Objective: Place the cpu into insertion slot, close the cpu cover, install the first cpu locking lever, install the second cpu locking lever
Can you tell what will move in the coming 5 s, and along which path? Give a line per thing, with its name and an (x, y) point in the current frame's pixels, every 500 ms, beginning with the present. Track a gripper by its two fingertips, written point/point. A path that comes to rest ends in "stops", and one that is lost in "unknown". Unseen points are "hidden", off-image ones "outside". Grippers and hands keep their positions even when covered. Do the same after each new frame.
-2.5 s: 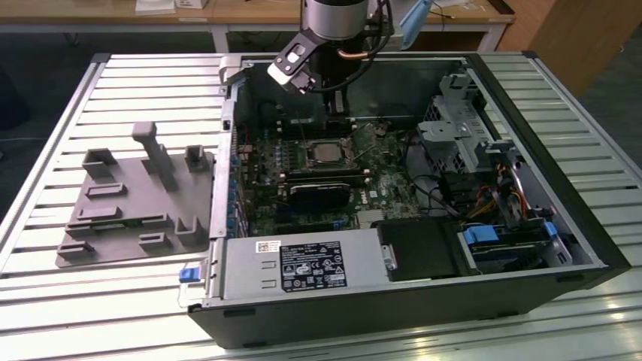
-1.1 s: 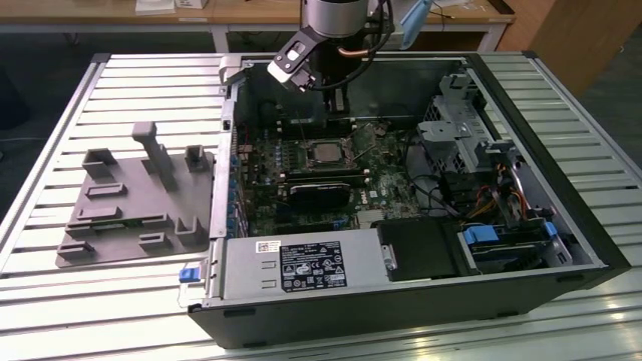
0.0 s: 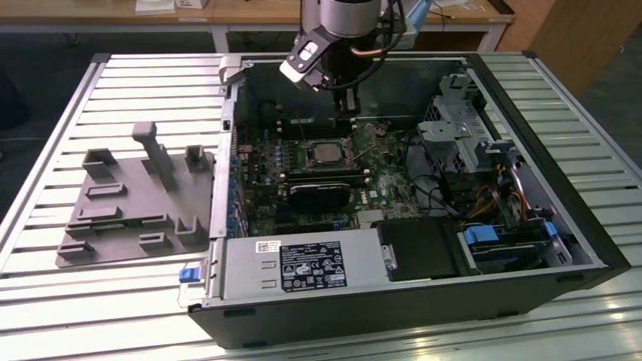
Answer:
gripper: (341, 131)/(341, 131) (352, 131)/(352, 131) (365, 130)/(365, 130) (377, 130)/(377, 130) (386, 129)/(386, 129) (389, 131)/(389, 131) (387, 134)/(387, 134) (385, 138)/(385, 138) stops

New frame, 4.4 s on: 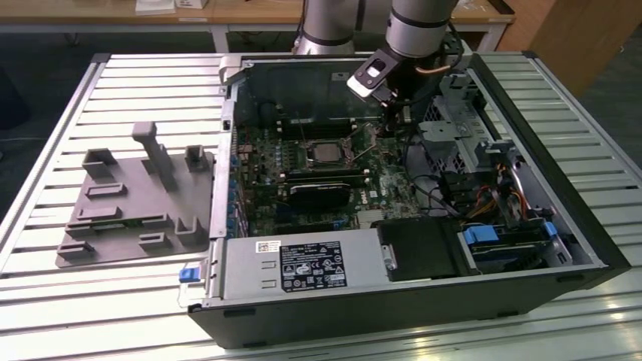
gripper: (384, 140)/(384, 140) (383, 141)/(383, 140) (379, 141)/(379, 141) (378, 141)/(378, 141) (377, 141)/(377, 141) (376, 141)/(376, 141) (372, 141)/(372, 141) (368, 141)/(368, 141) (364, 141)/(364, 141) (360, 141)/(360, 141) (357, 141)/(357, 141)

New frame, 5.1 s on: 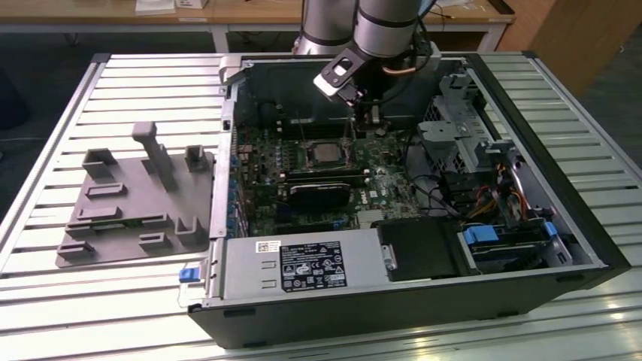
metal CPU locking lever: (351, 148) (350, 148) (350, 148) (349, 148) (347, 148) (344, 149) (342, 151) (340, 152) stops
gripper: (357, 141)/(357, 141) (356, 141)/(356, 141) (354, 141)/(354, 141) (354, 141)/(354, 141) (352, 142)/(352, 141) (345, 143)/(345, 143) (339, 145)/(339, 144) (335, 146)/(335, 146) (332, 148)/(332, 148) (329, 150)/(329, 150) (328, 150)/(327, 150)

